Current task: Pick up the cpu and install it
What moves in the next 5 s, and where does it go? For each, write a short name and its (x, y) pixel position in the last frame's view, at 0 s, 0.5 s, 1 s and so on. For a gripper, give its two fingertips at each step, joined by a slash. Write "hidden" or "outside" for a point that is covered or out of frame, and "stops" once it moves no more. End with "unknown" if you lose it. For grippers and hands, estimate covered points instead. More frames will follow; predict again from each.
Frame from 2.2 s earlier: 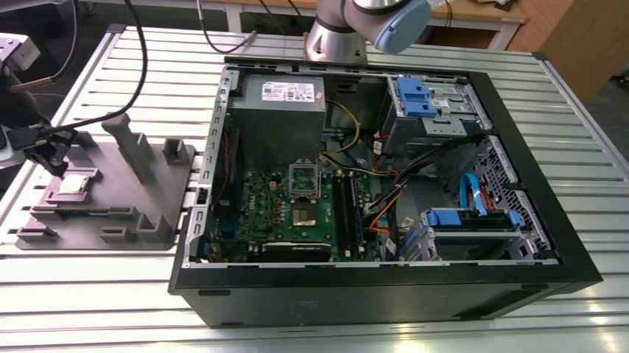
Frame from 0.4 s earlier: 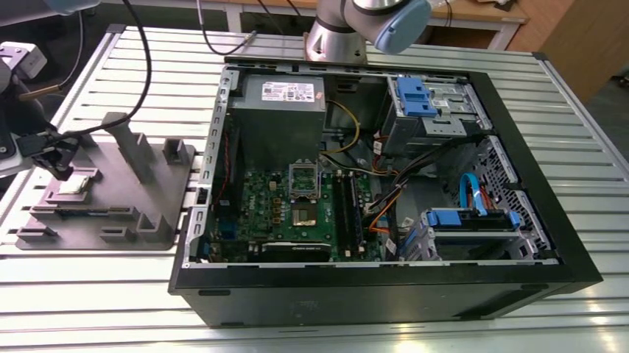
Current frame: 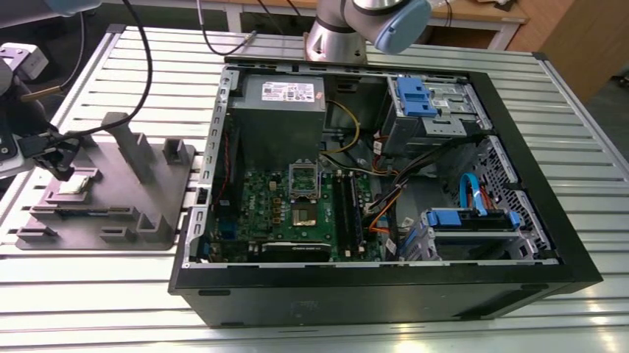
gripper: (70, 190)/(70, 190) (70, 190)/(70, 190) (72, 190)/(69, 190) (78, 190)/(63, 190) (84, 190)/(56, 189) (87, 191)/(55, 189) (88, 191)/(55, 191) (90, 193)/(57, 193) (91, 194)/(58, 194) stops

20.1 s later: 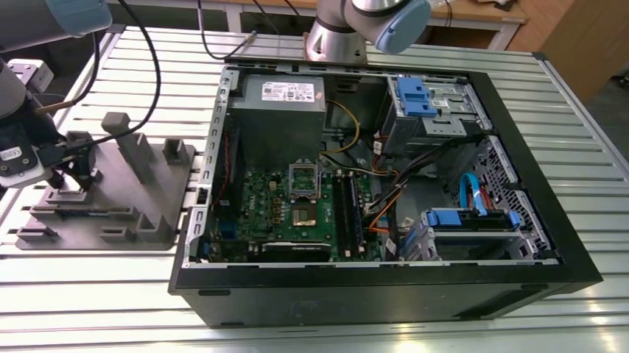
silver square CPU chip: (74, 183) (71, 181) (68, 178) (65, 176) (62, 172) (58, 168) (52, 163) (47, 156) (40, 150) (34, 144) (33, 143)
gripper: (89, 198)/(65, 198) (89, 198)/(65, 198) (88, 196)/(63, 196) (84, 191)/(59, 192) (79, 187)/(54, 187) (76, 183)/(50, 183) (71, 178)/(44, 178) (66, 171)/(38, 171) (60, 165)/(32, 165) (54, 158)/(25, 158) (53, 157)/(24, 157)

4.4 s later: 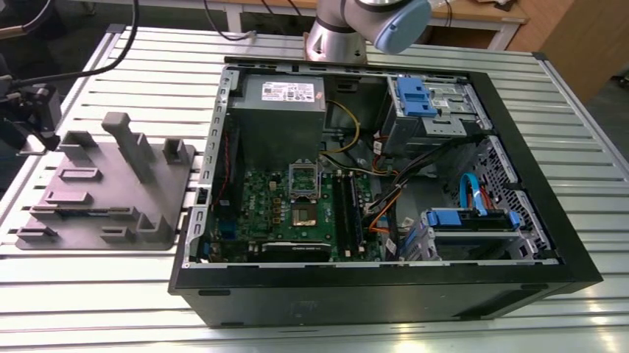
silver square CPU chip: (34, 144) (33, 143) (32, 142) (29, 138) (23, 132) (14, 123) (7, 115) (3, 109) stops
gripper: (55, 159)/(26, 160) (53, 157)/(24, 158) (53, 157)/(24, 157) (50, 154)/(20, 154) (44, 147)/(14, 147) (37, 140)/(6, 140) (28, 130)/outside (21, 122)/outside stops

